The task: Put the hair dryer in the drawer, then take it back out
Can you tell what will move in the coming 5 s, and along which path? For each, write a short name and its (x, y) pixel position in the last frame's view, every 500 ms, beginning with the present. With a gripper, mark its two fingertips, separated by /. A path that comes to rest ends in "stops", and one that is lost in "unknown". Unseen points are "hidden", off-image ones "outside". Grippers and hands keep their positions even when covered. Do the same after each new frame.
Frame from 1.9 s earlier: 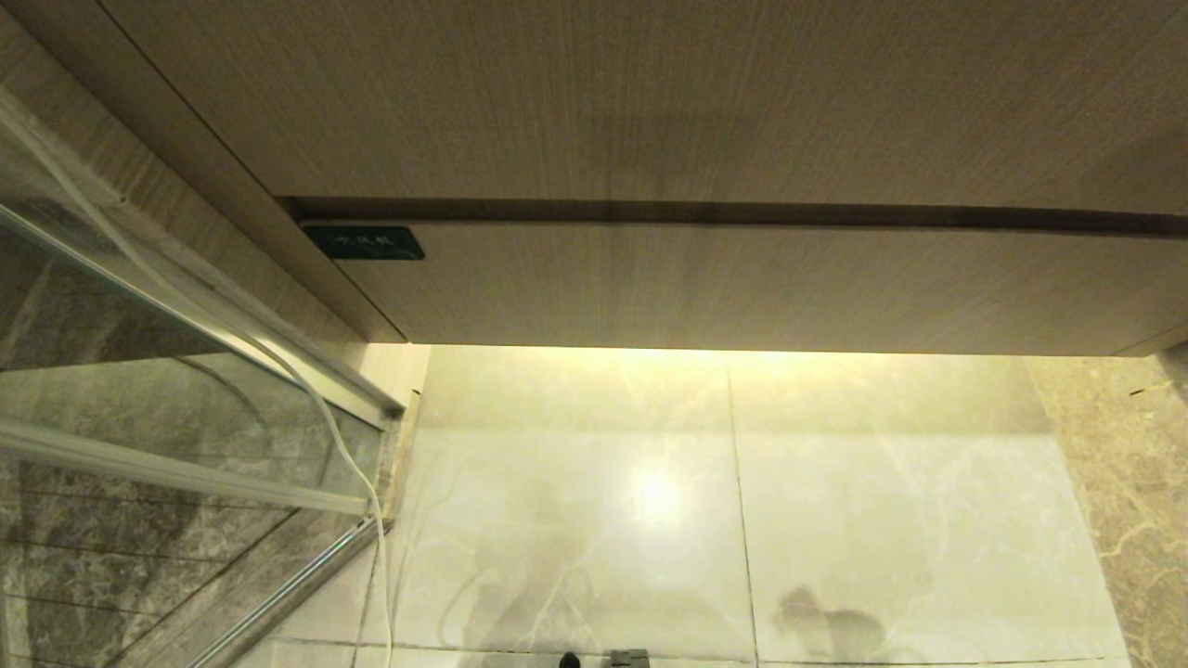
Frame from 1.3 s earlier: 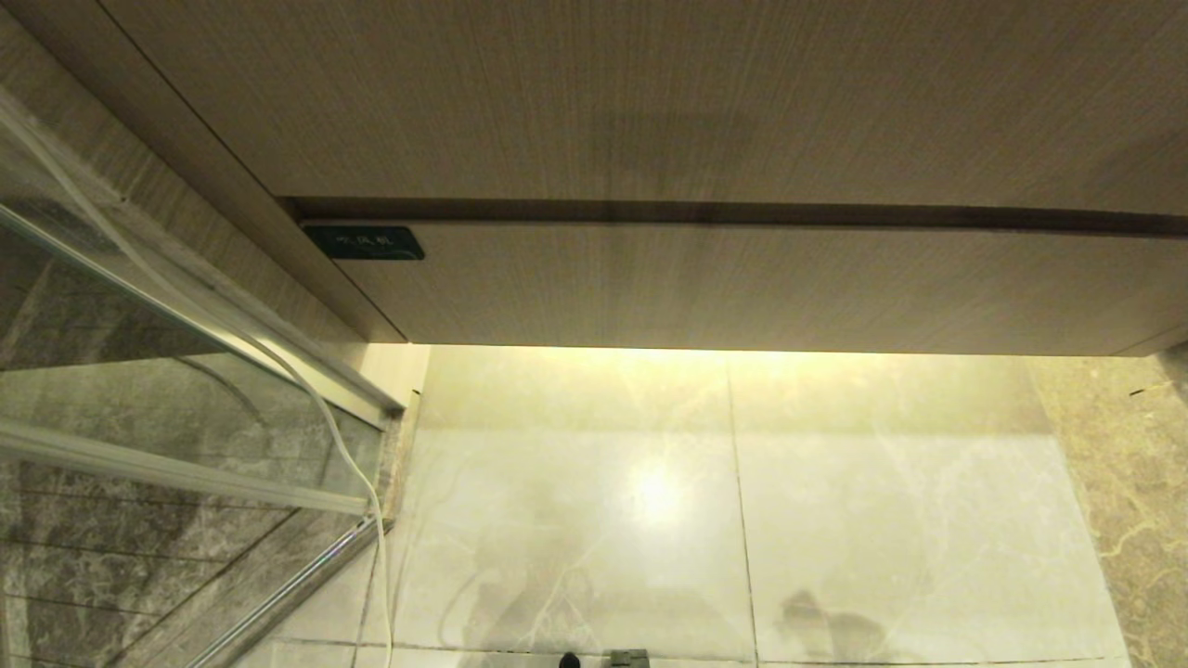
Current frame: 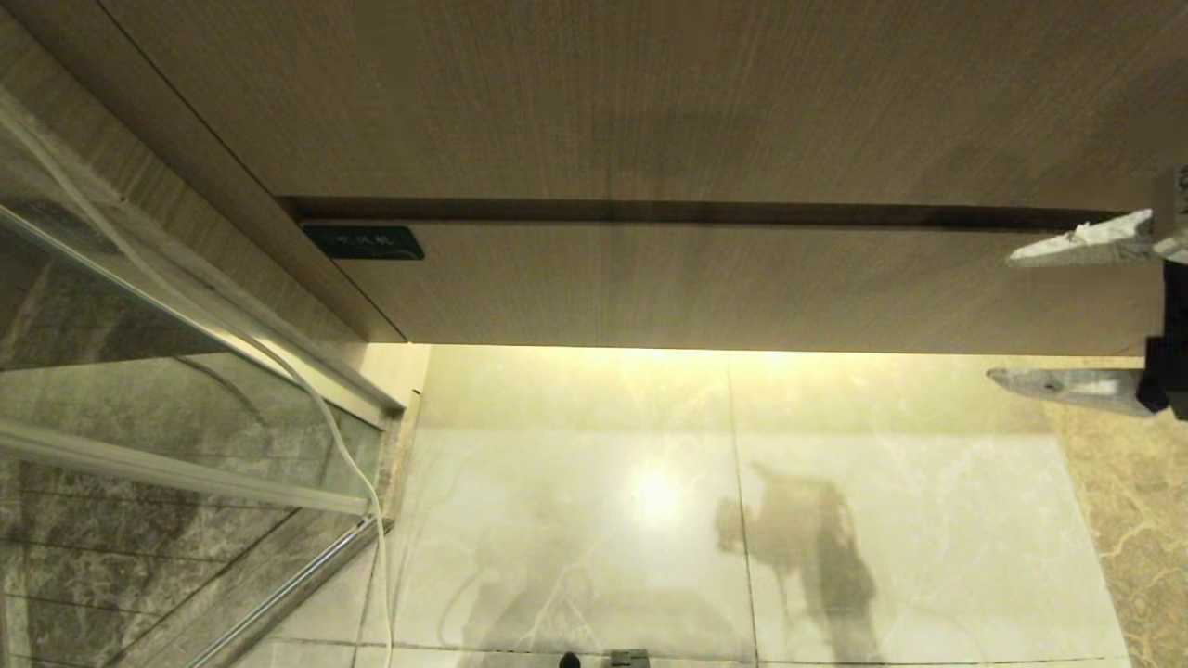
light wooden drawer: (742, 284) (742, 284) (742, 284) (742, 284) (742, 284) (742, 284) (742, 284) (742, 284) (742, 292) (744, 328) (748, 365)
robot's right gripper: (983, 376)/(996, 262) (930, 347)/(946, 232) (897, 329)/(916, 218) (889, 333)/(911, 222) (885, 327)/(916, 215) (879, 339)/(911, 228) (868, 318)/(903, 210) (858, 331)/(889, 229) (851, 353)/(876, 256) (886, 453)/(894, 351) (929, 512)/(929, 402)

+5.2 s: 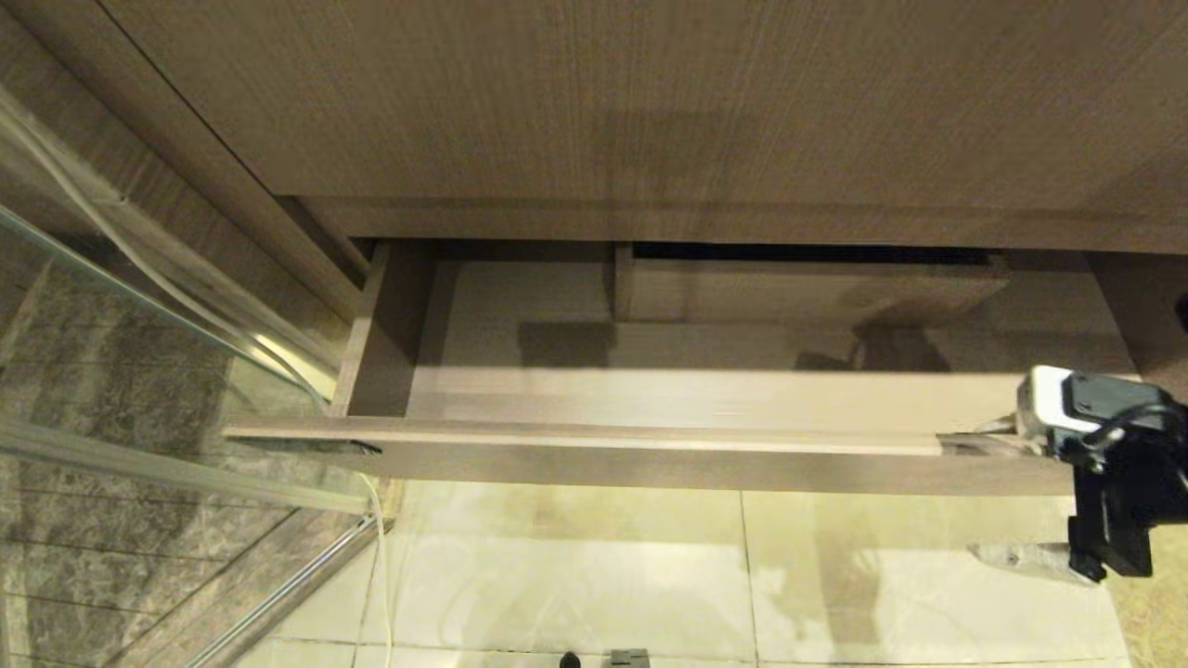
light wooden drawer: (750, 371) (764, 441) (768, 457) stops
robot's right gripper: (976, 579)/(972, 460) outside/(1081, 547) outside (1183, 609)/(1185, 607) outside outside outside outside stops

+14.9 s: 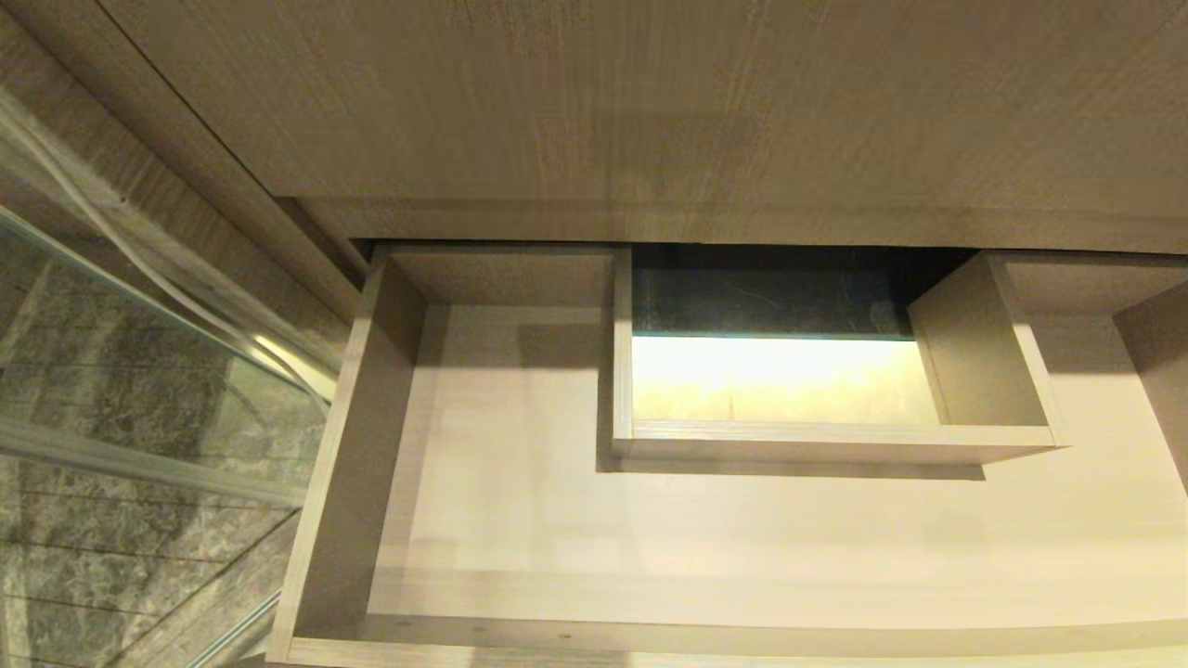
light wooden drawer: (770, 464) (770, 464) (791, 473) (854, 502) (906, 528) (910, 529) (910, 529) (910, 529) (912, 530) (912, 535) (894, 538)

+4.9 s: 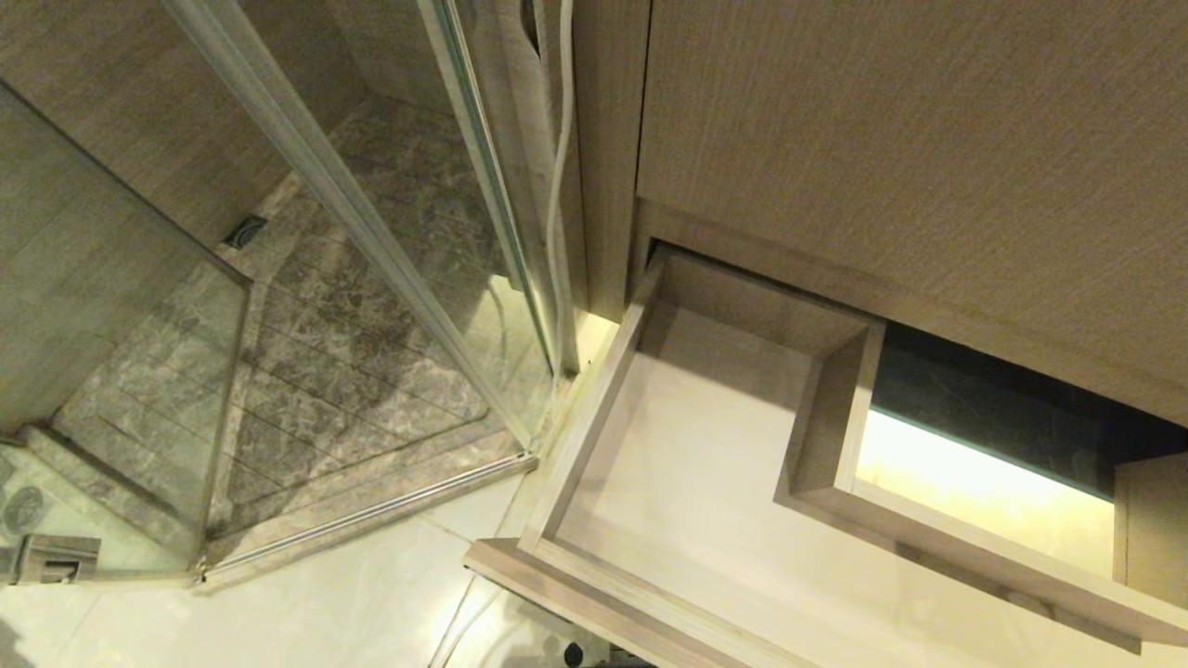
light wooden drawer: (898, 536) (880, 542) (866, 547) (855, 554) (846, 558) (838, 557) (835, 562) (843, 588) (853, 631) (859, 659) (859, 661)

